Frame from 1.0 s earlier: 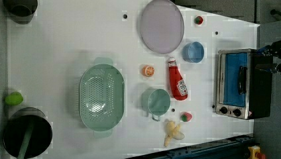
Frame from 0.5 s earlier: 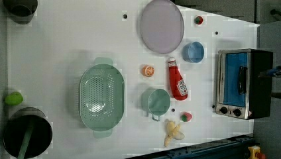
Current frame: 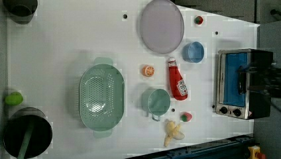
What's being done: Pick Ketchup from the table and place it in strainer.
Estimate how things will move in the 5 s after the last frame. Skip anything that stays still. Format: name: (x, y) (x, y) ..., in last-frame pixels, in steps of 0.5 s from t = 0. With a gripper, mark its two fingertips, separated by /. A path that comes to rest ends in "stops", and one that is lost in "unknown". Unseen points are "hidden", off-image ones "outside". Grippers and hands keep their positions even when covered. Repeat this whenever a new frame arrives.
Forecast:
red ketchup bottle: (177, 81) (177, 81) (177, 81) (177, 81) (177, 81) (186, 77) (197, 72) (207, 67) (171, 83) (119, 97) (100, 102)
robot gripper: (238, 70)/(248, 88) (202, 87)/(218, 92) (191, 85)/(207, 87) (182, 86)/(196, 86) (173, 88)/(187, 88) (181, 85)/(194, 85) (191, 82)/(205, 81) (202, 78)/(215, 78) (164, 92)/(178, 93) (112, 107)/(124, 107) (95, 109)/(109, 109)

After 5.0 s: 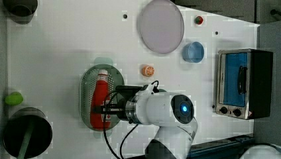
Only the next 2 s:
robot gripper: (93, 110)/(107, 110) (118, 100)/(135, 106) (146, 91)/(166, 101) (211, 76)/(224, 94) (256, 66)/(263, 88)

